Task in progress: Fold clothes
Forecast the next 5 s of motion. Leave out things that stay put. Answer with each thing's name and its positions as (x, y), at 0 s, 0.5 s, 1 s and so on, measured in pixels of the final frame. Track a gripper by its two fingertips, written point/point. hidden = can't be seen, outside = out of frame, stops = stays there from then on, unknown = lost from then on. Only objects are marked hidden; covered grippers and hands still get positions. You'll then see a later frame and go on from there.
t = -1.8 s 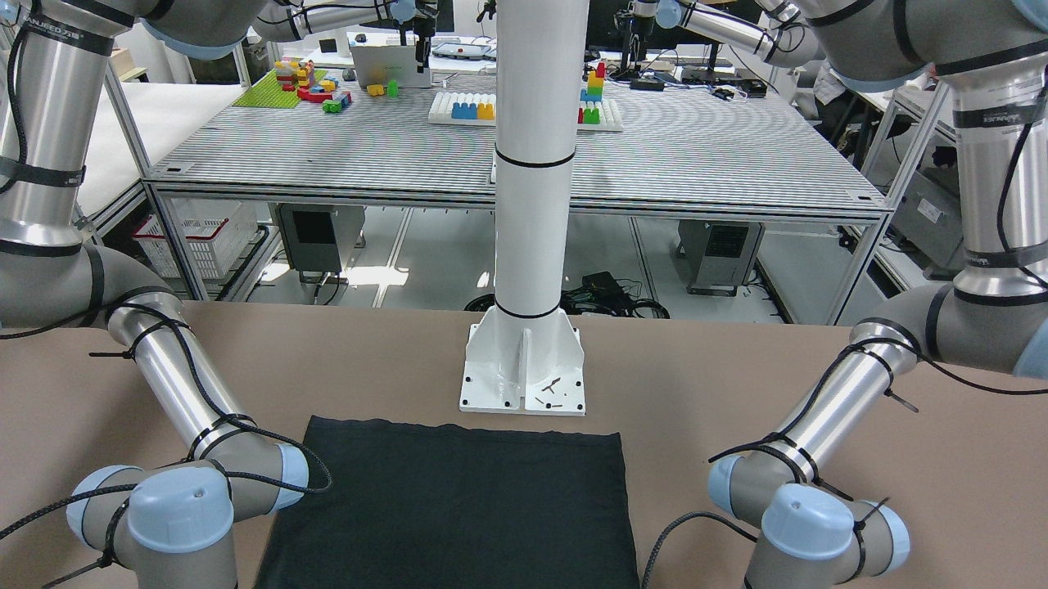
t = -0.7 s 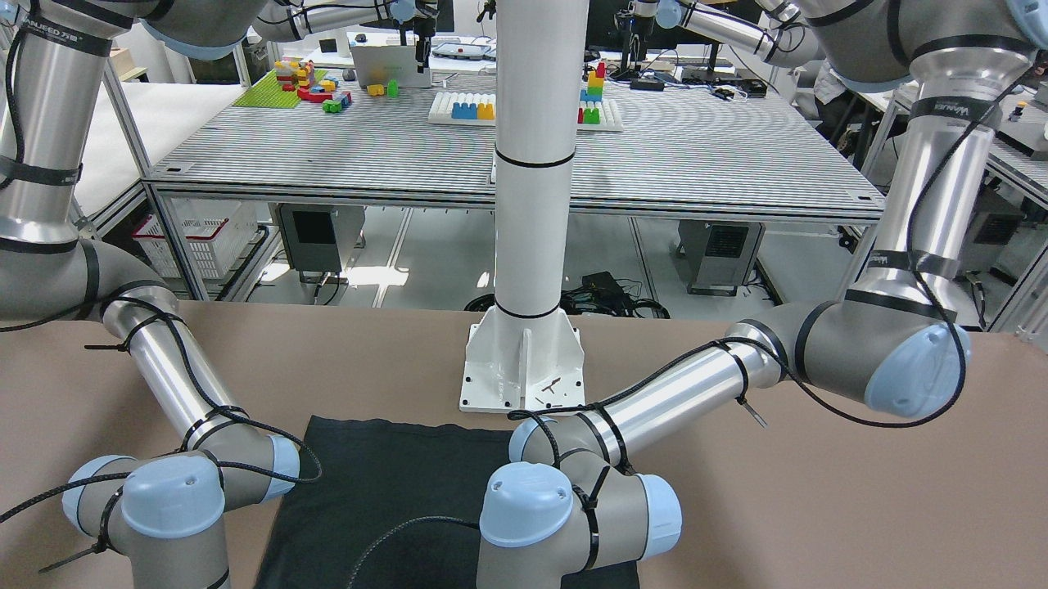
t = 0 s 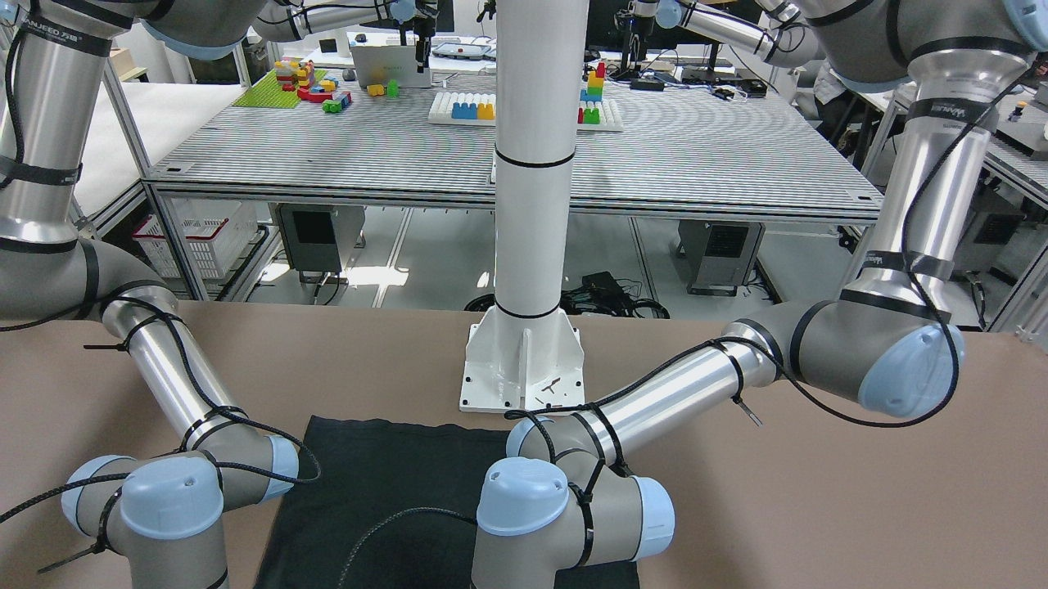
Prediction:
left gripper: outside outside (200, 587)/(270, 576) (189, 539)/(253, 528) (201, 493)/(256, 481) (247, 464)/(294, 447) (278, 444)/(319, 427) (293, 436)/(331, 421) (307, 430)/(332, 421) (320, 426)/(326, 423) (313, 431)/(318, 429)
right gripper: outside outside outside outside (606, 515)/(671, 541) (613, 511)/(679, 537) (618, 511)/(683, 536) (619, 514)/(684, 539) (619, 515)/(684, 540) (619, 515)/(684, 540) (608, 482)/(668, 502)

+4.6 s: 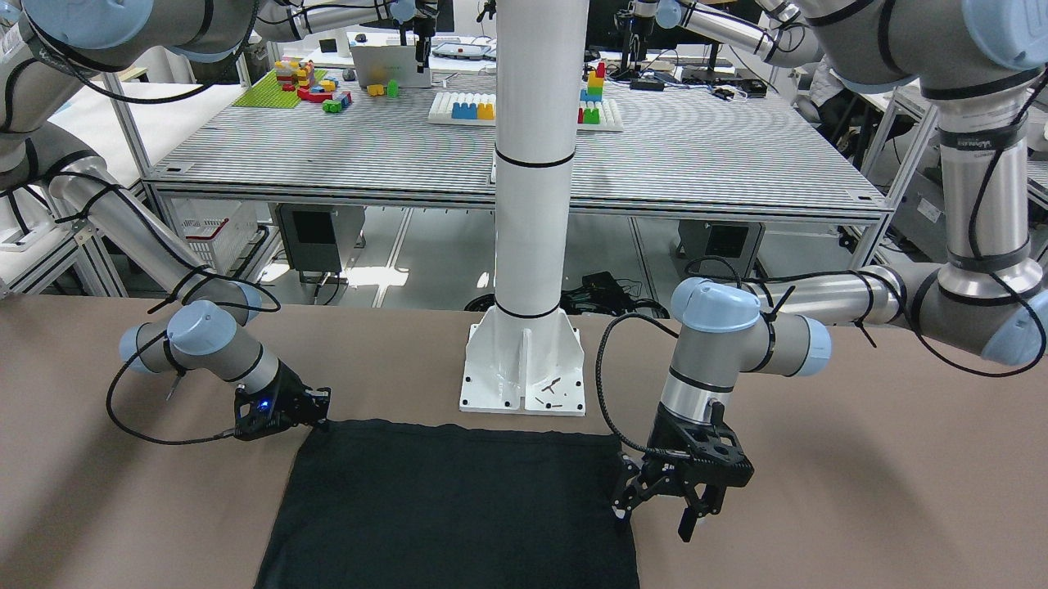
left gripper: (321, 425)/(326, 424) (312, 432)/(317, 430) (303, 438)/(308, 436) stops
right gripper: (619, 515)/(684, 540) (606, 478)/(666, 497) (594, 440)/(647, 455) (584, 409)/(631, 419) (592, 425)/(636, 436) (597, 436)/(637, 449) (595, 433)/(623, 442) (593, 431)/(609, 435) (593, 428)/(604, 431) (597, 426)/(616, 431) (597, 428)/(622, 434)

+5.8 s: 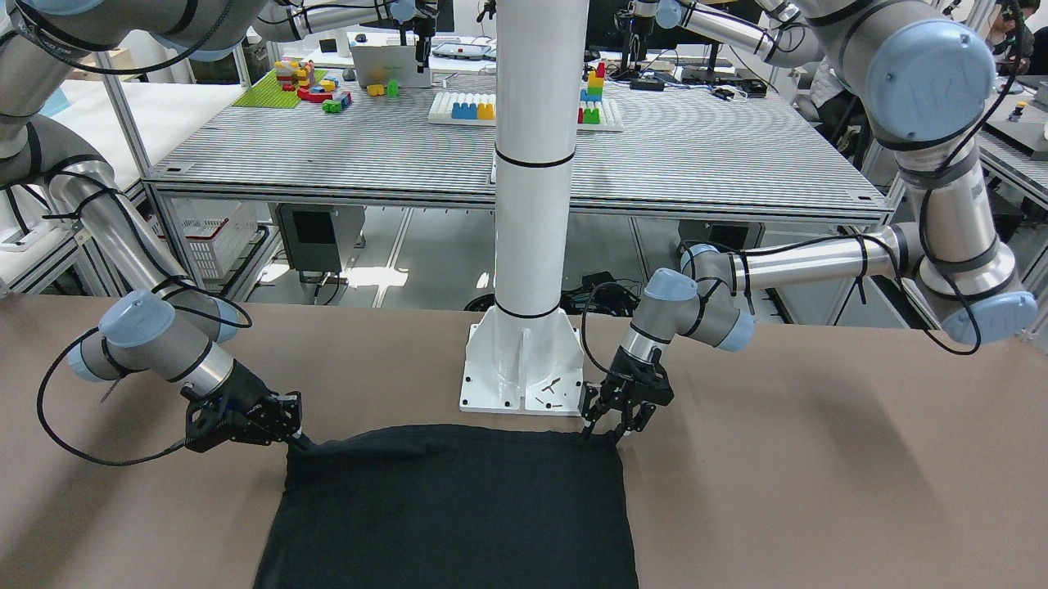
black T-shirt: (454, 512) (456, 508) (458, 505) (459, 473) (460, 442) (471, 472) (483, 505) (495, 537) (495, 548) (495, 559) (495, 570)
left gripper: (300, 445)/(305, 442) (297, 440)/(302, 437) (294, 436)/(299, 433) (294, 374)/(297, 370) (297, 314)/(299, 309) (287, 389)/(290, 383) (275, 469)/(280, 462) (264, 545)/(270, 537) outside outside outside
right gripper: (586, 435)/(614, 440) (593, 415)/(610, 420) (600, 396)/(606, 399) (594, 339)/(598, 343) (588, 286)/(591, 291) (614, 349)/(619, 354) (642, 417)/(648, 422) (668, 481)/(676, 486) outside outside outside

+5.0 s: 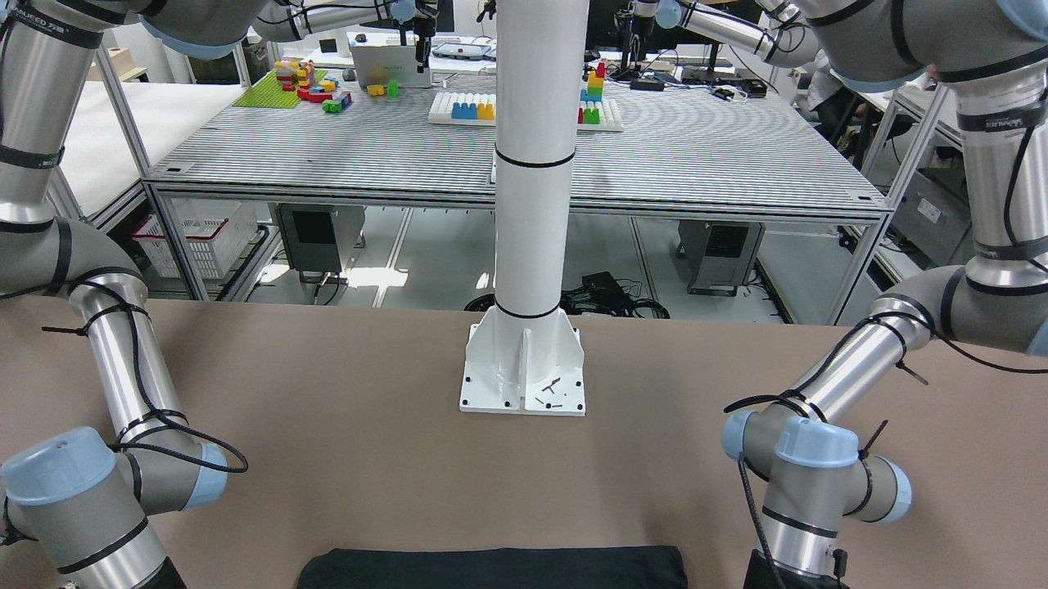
black T-shirt: (495, 571) (496, 572) (498, 573) (498, 573) (498, 573) (498, 573) (498, 573) (498, 573) (497, 571) (491, 552) (485, 534)
left gripper: outside outside outside outside outside (272, 586)/(316, 579) (288, 582)/(320, 576) (306, 578)/(324, 572) (326, 568)/(332, 563) (375, 504)/(381, 499) (425, 439)/(430, 434)

